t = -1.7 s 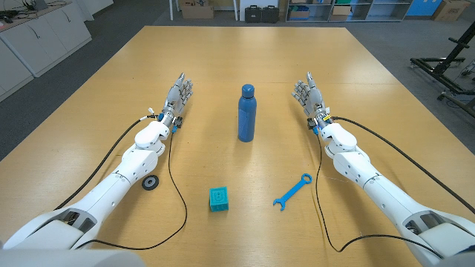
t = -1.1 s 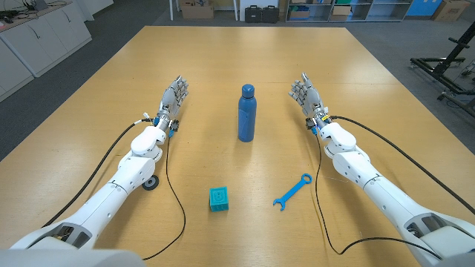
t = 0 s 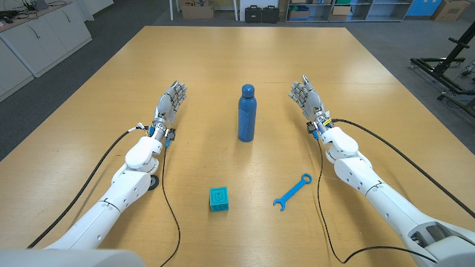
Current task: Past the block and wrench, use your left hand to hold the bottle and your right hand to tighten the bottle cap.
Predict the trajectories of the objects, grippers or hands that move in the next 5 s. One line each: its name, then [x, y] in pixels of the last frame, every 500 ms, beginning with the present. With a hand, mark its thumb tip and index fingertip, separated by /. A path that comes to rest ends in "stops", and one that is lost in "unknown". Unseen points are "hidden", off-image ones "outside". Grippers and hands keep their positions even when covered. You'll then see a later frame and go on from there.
left robot hand: [177, 81]/[183, 83] [180, 80]/[187, 81] [184, 79]/[190, 81] [187, 82]/[193, 83] [190, 85]/[196, 85] [196, 89]/[202, 88] [204, 94]/[206, 89] [214, 103]/[212, 91] [226, 111]/[220, 93] [231, 115]/[226, 97] [237, 117]/[233, 100]

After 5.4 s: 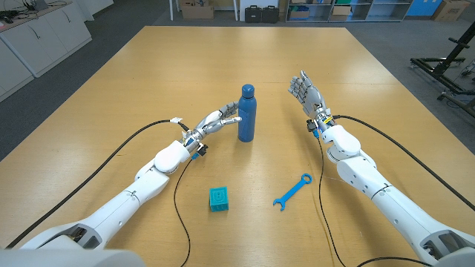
blue bottle: [247, 114] [247, 114] [247, 114] [247, 114] [248, 113] [250, 112] [253, 112] [251, 112] [247, 111] [241, 109] [235, 106]
left robot hand: [241, 119]/[237, 102] [246, 119]/[242, 105] [250, 119]/[245, 106] [253, 119]/[247, 108] [255, 119]/[249, 107] [258, 119]/[251, 107] [260, 120]/[253, 107] [259, 121]/[251, 107] [254, 120]/[247, 106] [249, 118]/[241, 104] [243, 116]/[235, 103]

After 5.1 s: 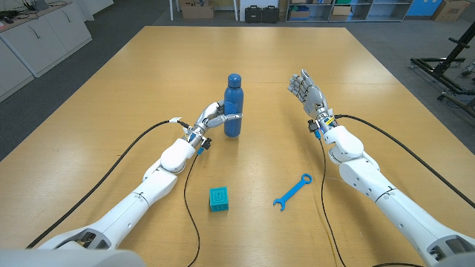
blue bottle: [234, 106] [221, 104] [210, 102] [204, 101] [205, 104] [206, 107] [208, 109] [209, 110] [210, 111] [212, 111] [215, 111]
left robot hand: [242, 116]/[234, 102] [231, 114]/[221, 99] [220, 113]/[210, 97] [214, 113]/[205, 96] [215, 116]/[206, 98] [217, 119]/[208, 100] [218, 121]/[209, 102] [219, 122]/[210, 102] [220, 123]/[212, 103] [222, 124]/[214, 103] [224, 124]/[216, 103]
right robot hand: [303, 70]/[294, 74] [299, 71]/[290, 75] [294, 73]/[286, 76] [292, 75]/[284, 76] [286, 78]/[282, 75] [281, 81]/[279, 74] [276, 83]/[276, 72] [271, 82]/[273, 69] [267, 81]/[269, 66] [262, 82]/[265, 65] [257, 84]/[261, 66]

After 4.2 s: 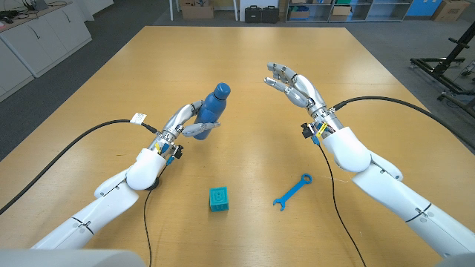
blue bottle: [211, 111] [214, 111] [216, 111] [218, 111] [219, 110] [219, 109] [220, 108] stops
left robot hand: [220, 124]/[212, 103] [223, 124]/[215, 103] [225, 124]/[217, 102] [226, 124]/[219, 102] [226, 123]/[220, 101] [227, 122]/[221, 99] [228, 122]/[222, 99] stops
right robot hand: [265, 80]/[268, 65] [260, 83]/[263, 65] [254, 85]/[259, 66] [250, 88]/[254, 68] [246, 90]/[249, 70] [242, 94]/[245, 72] [239, 96]/[241, 75] [238, 98]/[238, 79] [236, 100]/[234, 82] stops

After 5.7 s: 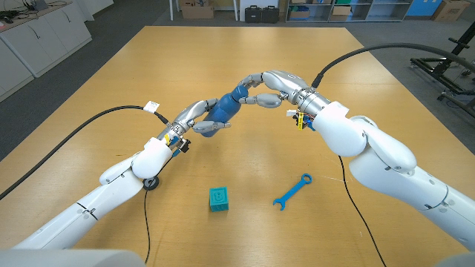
right robot hand: [239, 100]/[238, 85] [239, 100]/[240, 85] [240, 99]/[243, 84] [241, 99]/[245, 84] [241, 98]/[247, 84] [242, 98]/[250, 85] [242, 94]/[254, 89] [242, 88]/[255, 92] [245, 85]/[259, 89] [250, 88]/[262, 80] [250, 90]/[257, 71]

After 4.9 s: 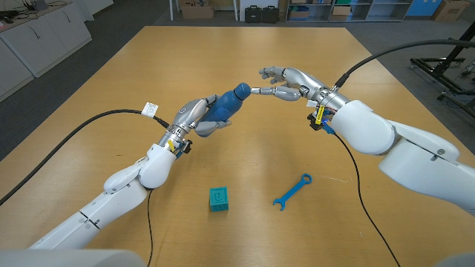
right robot hand: [251, 90]/[259, 72] [249, 90]/[251, 67] [244, 92]/[244, 71] [243, 94]/[243, 76] [243, 93]/[241, 75] [242, 95]/[242, 78] [243, 95]/[242, 81] stops

